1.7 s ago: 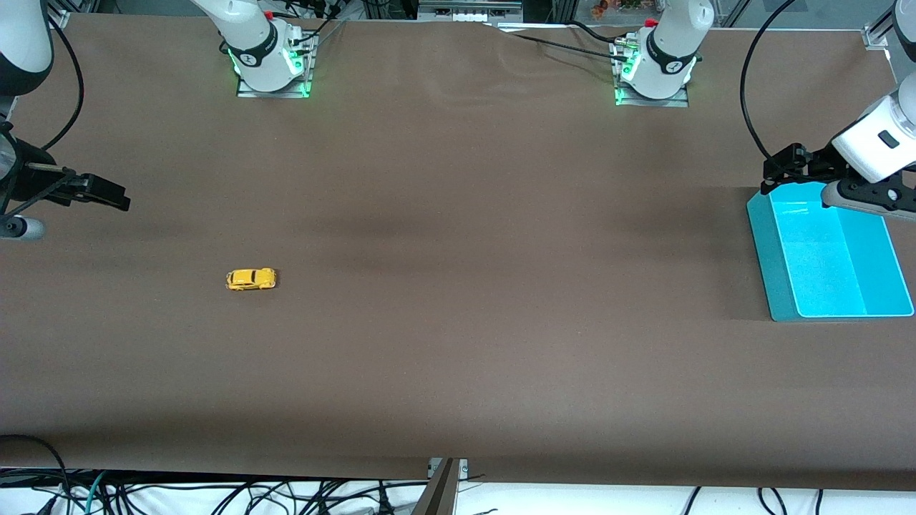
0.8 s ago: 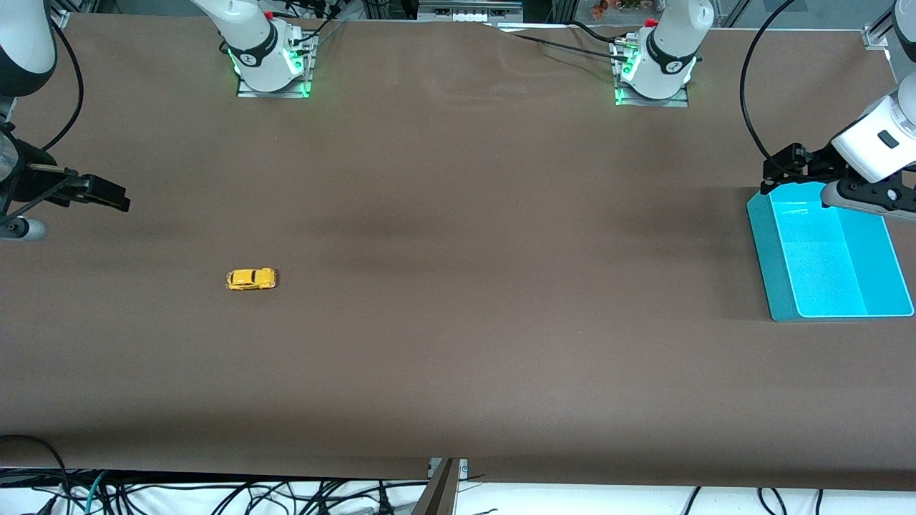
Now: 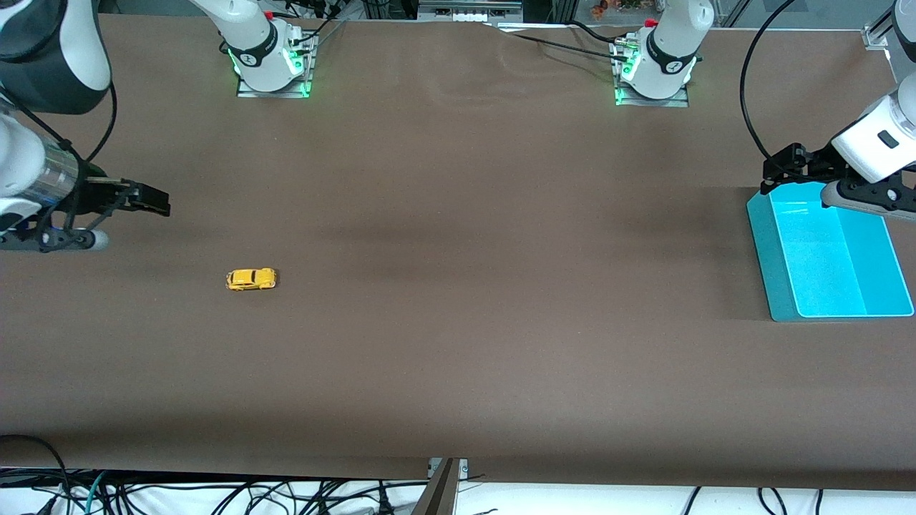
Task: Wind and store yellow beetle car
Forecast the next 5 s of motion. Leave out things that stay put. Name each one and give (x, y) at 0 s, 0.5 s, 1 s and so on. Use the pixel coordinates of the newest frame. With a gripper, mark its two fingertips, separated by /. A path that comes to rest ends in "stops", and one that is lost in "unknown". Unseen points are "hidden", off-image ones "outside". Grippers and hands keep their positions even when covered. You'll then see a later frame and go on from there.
yellow beetle toy car: (252, 279) (252, 279) (252, 279) (252, 279) (252, 279) (252, 279) (252, 279) (252, 279) (251, 279) (213, 279) (187, 280)
robot's right gripper: (113, 211)/(165, 211) (152, 213)/(201, 206) (163, 235)/(203, 210) (174, 261)/(199, 225) (195, 276)/(209, 238) (216, 280)/(226, 244) (230, 290)/(237, 255) (238, 292)/(242, 260) (243, 285)/(244, 270) (206, 286)/(208, 270) (171, 287)/(174, 271)

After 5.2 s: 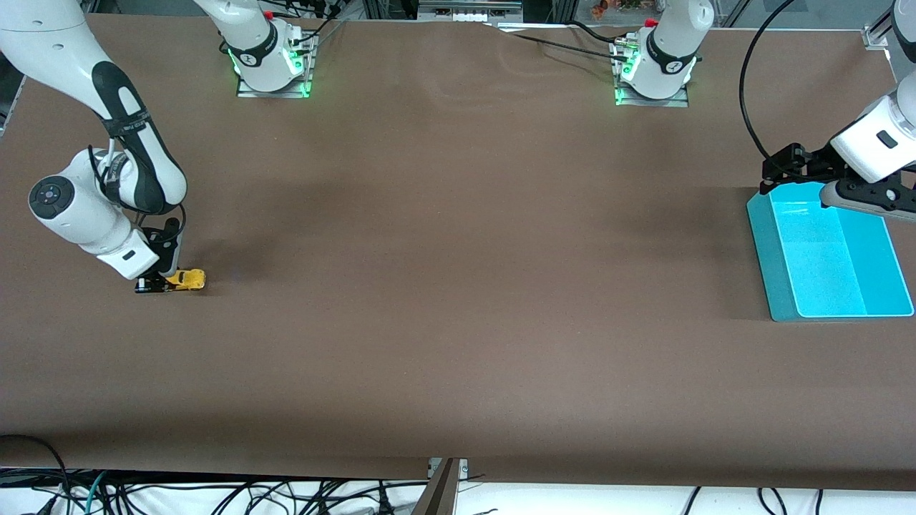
yellow beetle toy car: (182, 280) (299, 276) (417, 272) (578, 265) (706, 257) (731, 253) stops
robot's left gripper: (764, 189)/(819, 201) (764, 189)/(819, 201) (764, 189)/(819, 201) (764, 189)/(819, 201) (764, 189)/(819, 201) (763, 190)/(818, 202) (751, 195)/(800, 215) (763, 218)/(798, 251) (754, 240)/(769, 279) (740, 242)/(749, 277) (727, 241)/(736, 275)
robot's right gripper: (171, 287)/(174, 271) (168, 301)/(175, 267) (171, 303)/(177, 268) (167, 315)/(183, 279) (194, 323)/(225, 292) (213, 305)/(251, 285) (175, 269)/(220, 254) (76, 238)/(134, 228) (49, 207)/(111, 199) (48, 194)/(107, 194) (54, 192)/(112, 193)

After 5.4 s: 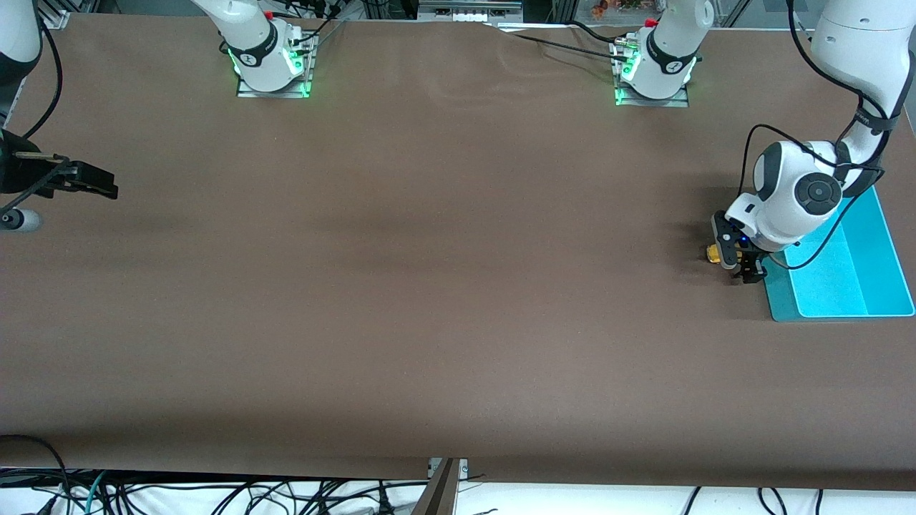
yellow beetle toy car: (730, 253) (739, 247) (751, 240) (815, 226) (832, 230) (817, 245) (809, 252) stops
robot's left gripper: (729, 243)/(736, 276) (731, 254)/(735, 270) (753, 228)/(756, 247) (832, 210)/(836, 230) (825, 224)/(828, 242) (812, 238)/(814, 256) (809, 237)/(815, 268) (841, 203)/(851, 245) (795, 199)/(827, 237) (756, 187)/(808, 206) (762, 183)/(817, 195)
robot's right gripper: (55, 192)/(113, 193) (65, 197)/(122, 197) (61, 196)/(119, 196) (68, 197)/(126, 197) (67, 197)/(126, 197) (62, 199)/(121, 199) (62, 200)/(121, 199) (64, 200)/(123, 199) (69, 201)/(128, 199) stops

